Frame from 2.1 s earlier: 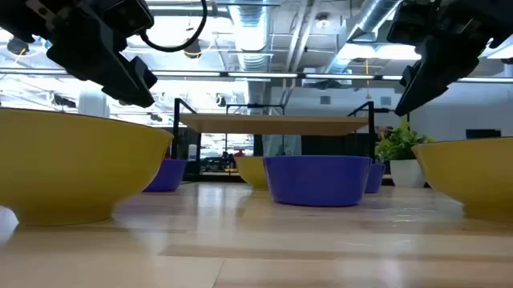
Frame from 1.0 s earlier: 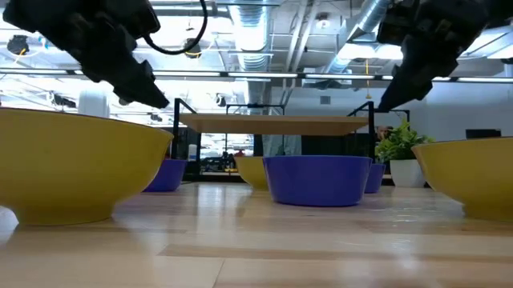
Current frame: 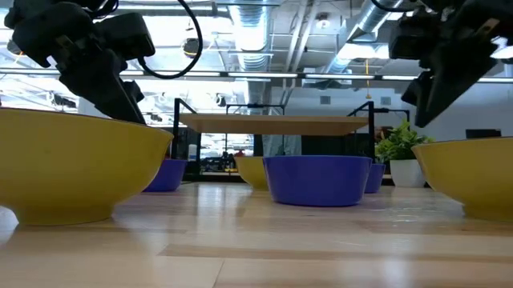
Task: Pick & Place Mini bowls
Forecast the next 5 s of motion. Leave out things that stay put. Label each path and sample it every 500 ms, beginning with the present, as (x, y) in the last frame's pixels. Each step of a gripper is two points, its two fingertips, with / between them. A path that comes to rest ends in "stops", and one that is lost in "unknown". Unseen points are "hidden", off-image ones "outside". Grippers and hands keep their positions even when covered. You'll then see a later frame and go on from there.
yellow bowl: (503, 178) (503, 178) (503, 178) (503, 178) (504, 178) (501, 175) (483, 162) (391, 66) (323, 71) (319, 101) (320, 105)
robot's left gripper: (144, 128)/(135, 121) (146, 127)/(137, 120) (146, 126)/(137, 119) (147, 126)/(138, 119) (147, 126)/(138, 118) (147, 126)/(138, 118) (149, 124)/(140, 116) (151, 122)/(142, 114) stops
robot's right gripper: (432, 116)/(422, 126) (471, 138)/(453, 146) (476, 172)/(457, 175) (473, 168)/(455, 172) (472, 168)/(455, 172) (465, 166)/(463, 167) (441, 139)/(440, 139) (358, 59)/(358, 59) (336, 74)/(336, 74) (333, 107)/(333, 107) (335, 109)/(336, 110)

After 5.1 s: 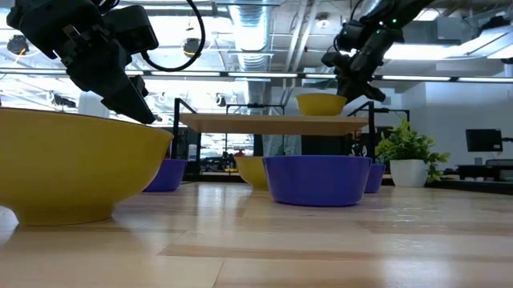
yellow bowl: (61, 165) (61, 165) (61, 165) (61, 165) (61, 165) (55, 160) (57, 163) (60, 166) (67, 166) (70, 166) (73, 166)
robot's left gripper: (153, 120)/(144, 111) (153, 120)/(144, 111) (153, 120)/(144, 111) (153, 120)/(144, 111) (134, 98)/(110, 87) (48, 98)/outside (48, 99)/outside outside (8, 103)/outside (27, 158)/outside (31, 131)/outside
robot's right gripper: (335, 108)/(336, 109) (333, 101)/(336, 103) (335, 102)/(339, 104) (332, 96)/(340, 101) (344, 40)/(351, 47) outside outside outside outside stops

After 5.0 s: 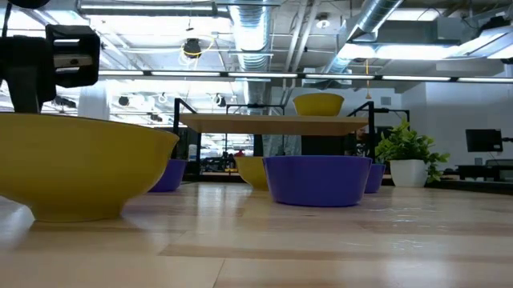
yellow bowl: (73, 166) (78, 151) (110, 95) (164, 54) (191, 80) (196, 92) (197, 88) (198, 86) (202, 82) (208, 77) (210, 79)
robot's left gripper: (31, 131)/outside outside outside (125, 28)/(124, 28) (152, 68)/(152, 68) (164, 79)/(163, 79) (166, 77)/(165, 77) (167, 74)/(166, 75) (171, 67)/(170, 68) (181, 60)/(180, 60) (183, 56)/(181, 57)
robot's right gripper: outside outside outside outside/(309, 1) (242, 40)/(247, 50) (227, 68)/(234, 76) (227, 70)/(233, 79) (230, 71)/(235, 82) (233, 75)/(238, 84) (234, 77)/(238, 84) (236, 79)/(238, 83)

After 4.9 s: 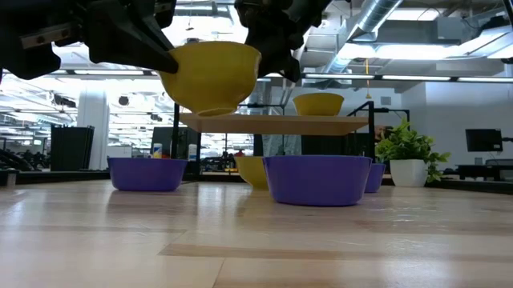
yellow bowl: (210, 78) (212, 81) (212, 82) (212, 82) (212, 82) (213, 82) (214, 80) (216, 74) (228, 84) (244, 89) (267, 62)
robot's left gripper: (182, 58)/(181, 58) (184, 54)/(183, 54) (184, 54)/(183, 55) (184, 56)/(183, 56) (184, 55)/(184, 55) (183, 53)/(183, 53) (185, 51)/(184, 51) (192, 41)/(192, 42) (201, 27)/(201, 27) (203, 24)/(200, 25) (198, 4)/(196, 5)
robot's right gripper: (236, 79)/(239, 84) (236, 82)/(236, 82) (237, 82)/(237, 83) (240, 83)/(243, 88) (240, 82)/(242, 88) (241, 84)/(243, 89) (241, 83)/(243, 88) (241, 84)/(242, 87) (243, 88)/(243, 88) (255, 96)/(255, 97) (276, 56)/(276, 56)

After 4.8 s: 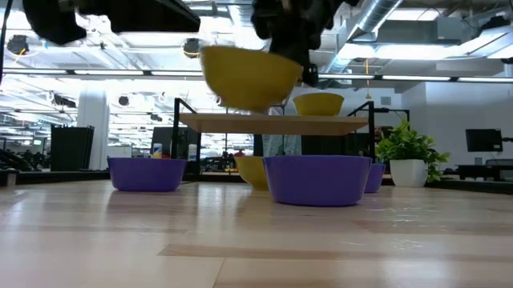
yellow bowl: (251, 78) (290, 37) (311, 64) (315, 83) (318, 96) (319, 100) stops
robot's left gripper: (201, 20)/(199, 21) outside (194, 29)/(193, 28) (194, 28)/(194, 27) (195, 27)/(194, 26) (195, 26)/(194, 25) (195, 25)/(195, 24) (195, 25)/(195, 24) (209, 72)/(209, 72) (235, 116)/(232, 120) (250, 144)/(247, 152)
robot's right gripper: (265, 82)/(265, 82) (305, 36)/(305, 36) (329, 62)/(329, 62) (331, 93)/(331, 93) (337, 95)/(337, 95) (337, 95)/(338, 96) (335, 94)/(340, 97) (333, 68)/(338, 73) (341, 4)/(343, 10) outside outside

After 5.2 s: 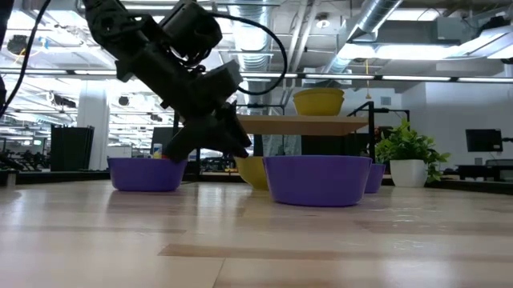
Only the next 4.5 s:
yellow bowl: (264, 173) (265, 173) (263, 173) (260, 169) (256, 162) (244, 131) (227, 86) (226, 87) (227, 83) (231, 74)
robot's left gripper: (251, 145)/(247, 153) (250, 152)/(246, 158) (246, 164)/(242, 170) (245, 173)/(240, 179) (244, 170)/(243, 170) (228, 116)/(228, 116) (201, 82)/(200, 83) (196, 86)/(196, 86) (198, 83)/(198, 83) (205, 73)/(204, 74)
robot's right gripper: outside outside outside outside outside outside (277, 24)/(280, 32) (253, 67)/(257, 73) (247, 50)/(251, 58) (255, 55)/(260, 66)

